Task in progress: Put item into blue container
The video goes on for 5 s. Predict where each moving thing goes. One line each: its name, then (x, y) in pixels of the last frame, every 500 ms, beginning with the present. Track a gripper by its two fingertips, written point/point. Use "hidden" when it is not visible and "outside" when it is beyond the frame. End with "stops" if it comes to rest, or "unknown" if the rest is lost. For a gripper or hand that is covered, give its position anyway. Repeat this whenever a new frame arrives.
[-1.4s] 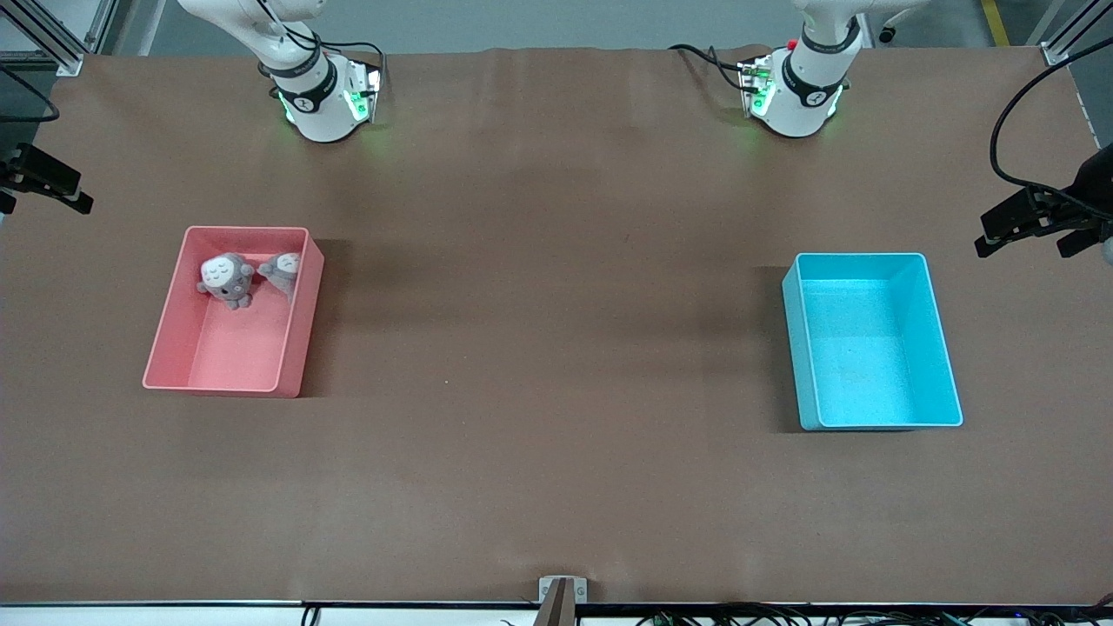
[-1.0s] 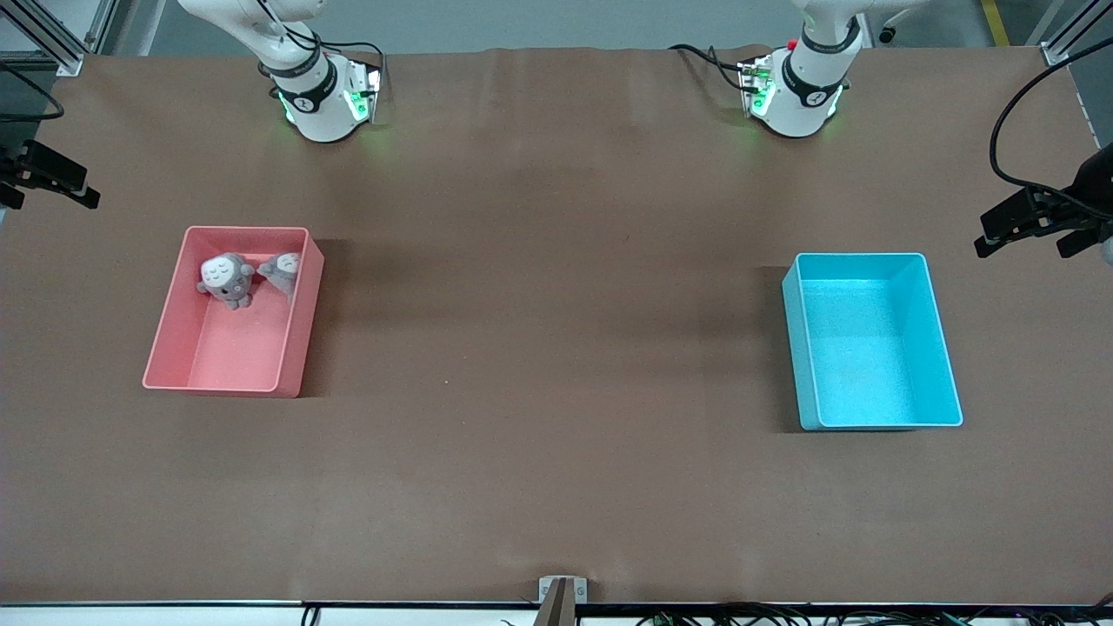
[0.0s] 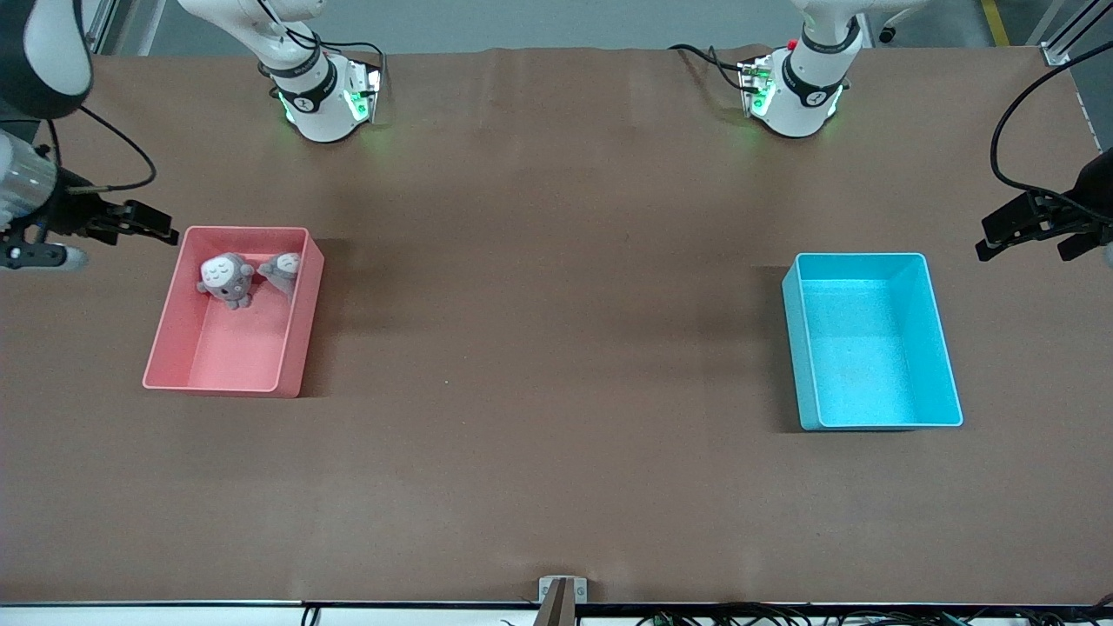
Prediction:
robot's right gripper: (118, 239)/(174, 239) (182, 250)/(230, 251) (227, 261)/(270, 262) (249, 278)/(290, 279) (256, 274)/(296, 277) (262, 265)/(300, 271) (262, 264)/(299, 270) (265, 265)/(301, 272) (271, 267)/(300, 273) (277, 268)/(297, 272) (281, 269)/(294, 272)

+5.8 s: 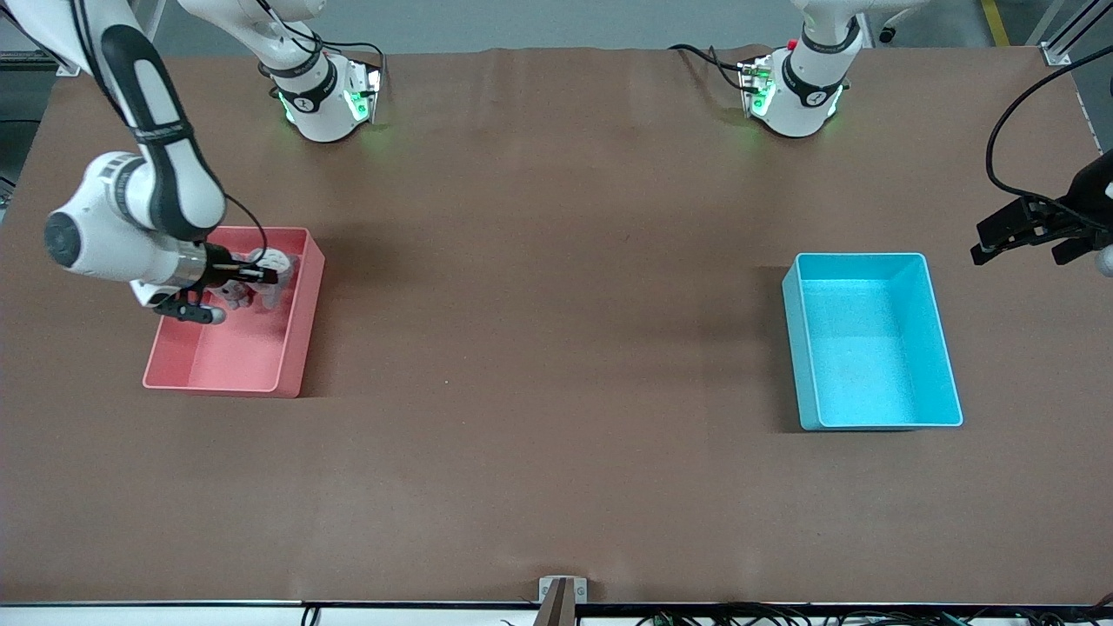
gray plush toy: (271, 277) (236, 278) (352, 281) (473, 308) (528, 337) (543, 342) stops
robot's left gripper: (978, 259)/(1053, 258) (977, 259)/(1053, 258) (979, 259)/(1054, 258) (972, 261)/(1046, 260) (954, 264)/(1025, 264) (899, 276)/(966, 279) (813, 304)/(875, 303) (712, 332)/(769, 323) (601, 334)/(649, 315) (536, 343)/(580, 327) (523, 345)/(566, 330)
robot's right gripper: (266, 275)/(276, 277) (229, 278)/(240, 281) (352, 280)/(363, 288) (475, 305)/(484, 315) (527, 339)/(534, 349) (533, 339)/(547, 358) (503, 350)/(535, 382) (405, 361)/(449, 388) (253, 356)/(307, 369) (104, 313)/(164, 315) (61, 302)/(124, 304)

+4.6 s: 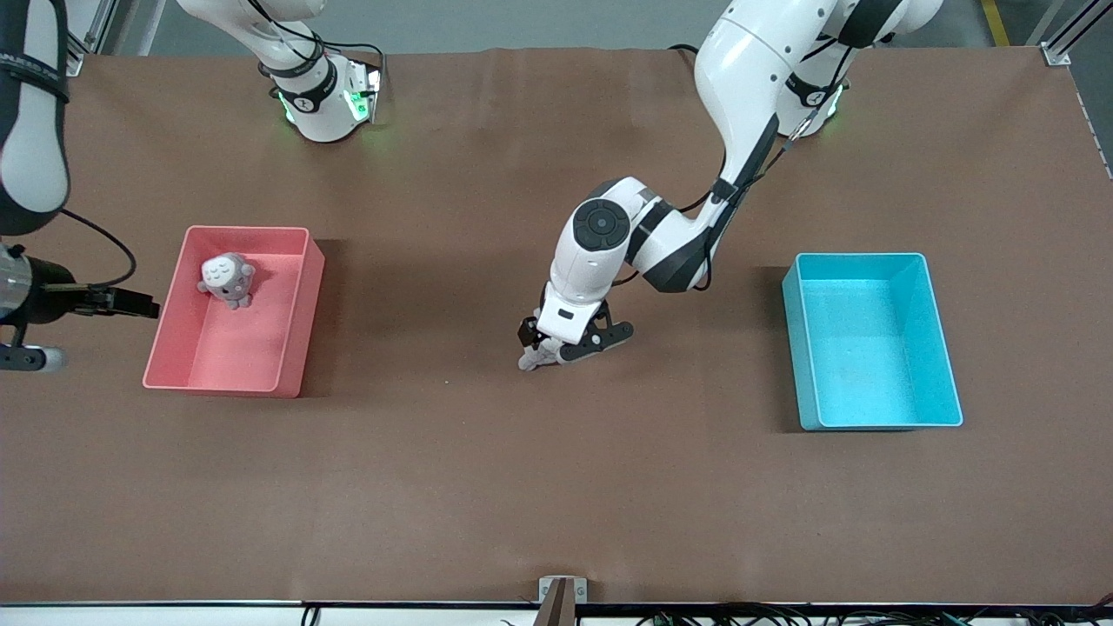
gray plush toy: (546, 341) (546, 341) (546, 342) (542, 348) (579, 347) (682, 334) (789, 329) (867, 327) (865, 330) (862, 330) (860, 337)
robot's left gripper: (534, 345)/(577, 328) (523, 344)/(565, 330) (523, 337)/(563, 324) (533, 340)/(551, 334) (546, 342)/(558, 337) (684, 314)/(695, 309) (816, 305)/(829, 302) (869, 315)/(881, 314) (864, 319)/(874, 318) (863, 315)/(878, 314) (862, 321)/(909, 317)
robot's right gripper: (95, 308)/(155, 311) (60, 302)/(123, 305) (79, 298)/(141, 300) (79, 273)/(141, 274) (66, 235)/(129, 235) (56, 219)/(121, 219) stops

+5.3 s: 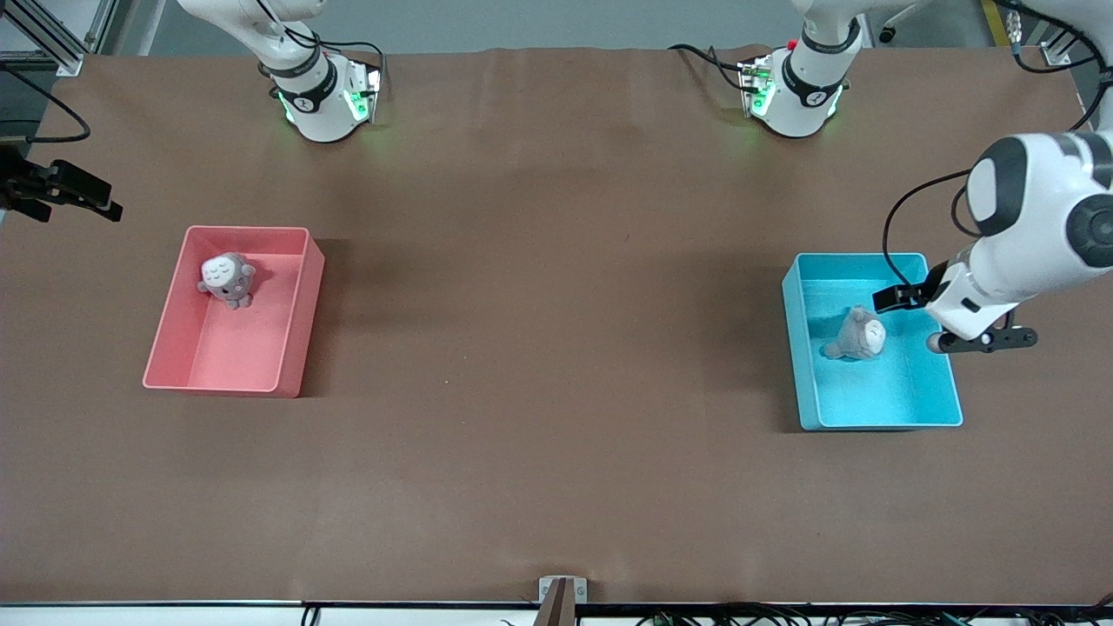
robot's left gripper: (880, 309)/(934, 305) (923, 269)/(986, 263) (947, 231)/(1016, 226) (952, 224)/(1024, 220) (965, 220)/(1039, 217) stops
robot's right gripper: (52, 216)/(117, 215) (53, 215)/(119, 214) (54, 215)/(119, 214) (52, 218)/(118, 218) (62, 256)/(120, 260) (130, 281)/(180, 285) (175, 270)/(219, 275) (194, 271)/(237, 276) (197, 274)/(240, 279) (205, 275)/(246, 280) (207, 276)/(248, 281)

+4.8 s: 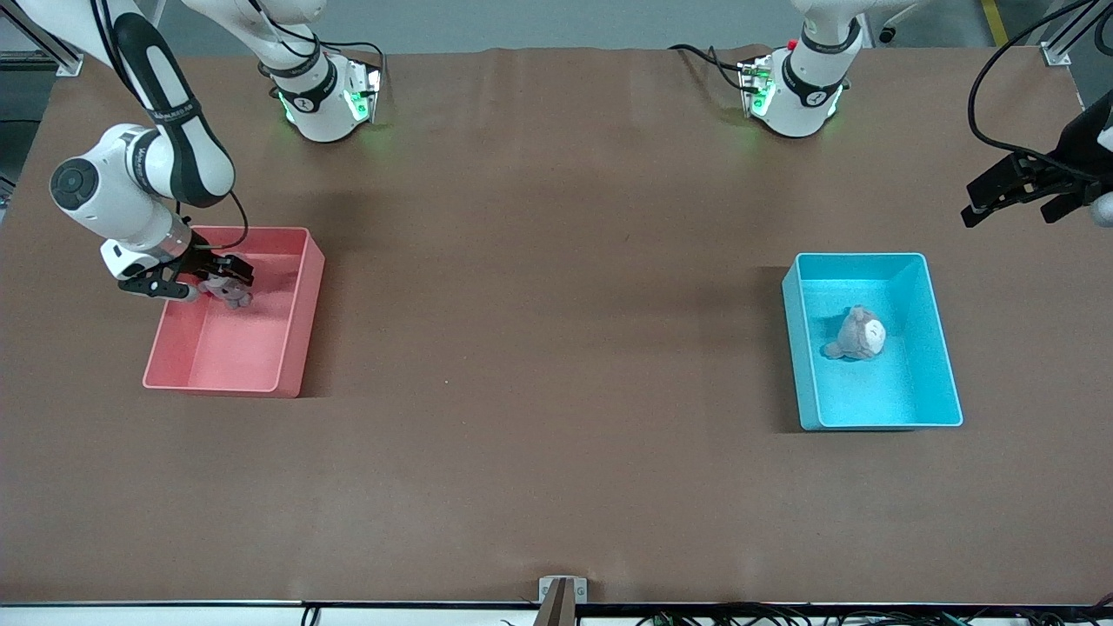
gray plush toy: (226, 280) (230, 278) (235, 276) (240, 275) (240, 275) (241, 275) (265, 275) (314, 276) (363, 276) (470, 320) (522, 342)
robot's right gripper: (206, 276)/(248, 281) (206, 276)/(247, 282) (216, 270)/(255, 276) (220, 268)/(258, 275) (223, 267)/(258, 274) (230, 268)/(256, 273) (240, 268)/(250, 270) (241, 265)/(242, 266) (333, 267)/(334, 268) (473, 317)/(474, 318) (524, 342)/(525, 344)

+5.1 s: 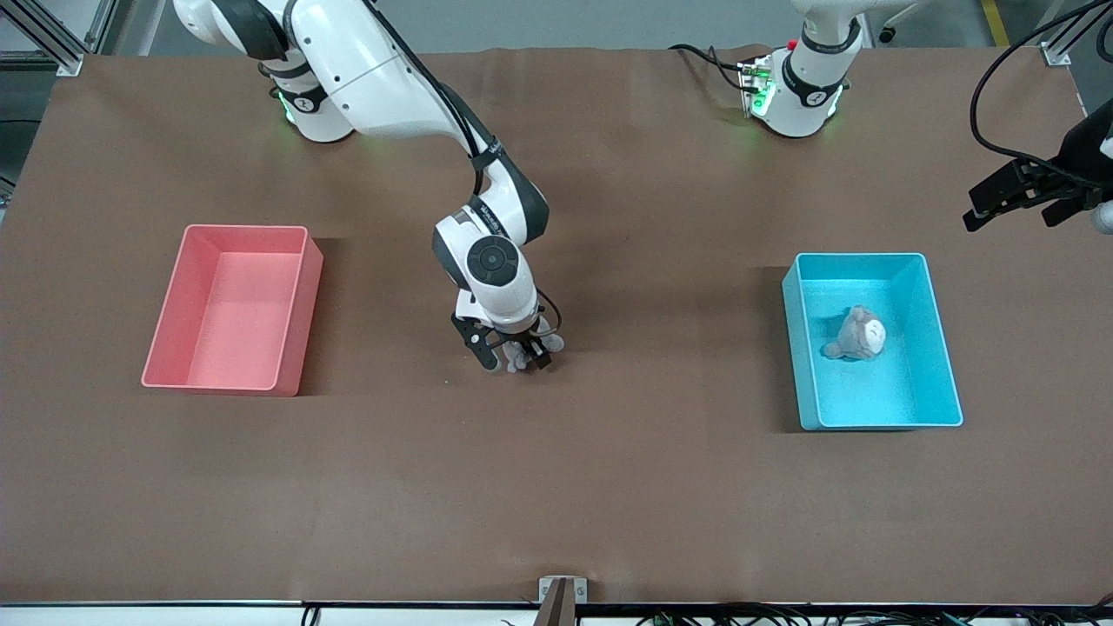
gray plush toy: (529, 344) (537, 361) (545, 377) (550, 386) stops
robot's left gripper: (970, 225)/(1043, 220) (974, 224)/(1048, 219) (974, 223)/(1048, 219) (937, 225)/(1011, 225) (767, 282)/(828, 273) (643, 351)/(692, 331) (565, 362)/(607, 339) (547, 377)/(587, 356) (542, 392)/(580, 372) (537, 391)/(574, 372) (541, 390)/(560, 380)
robot's right gripper: (527, 343)/(528, 345) (523, 341)/(542, 367) (472, 343)/(504, 382) (318, 360)/(370, 378) (163, 352)/(223, 358) (101, 332)/(164, 337) (87, 328)/(151, 334) (81, 327)/(143, 334) (84, 323)/(145, 330) (81, 296)/(143, 303) (86, 256)/(149, 260)

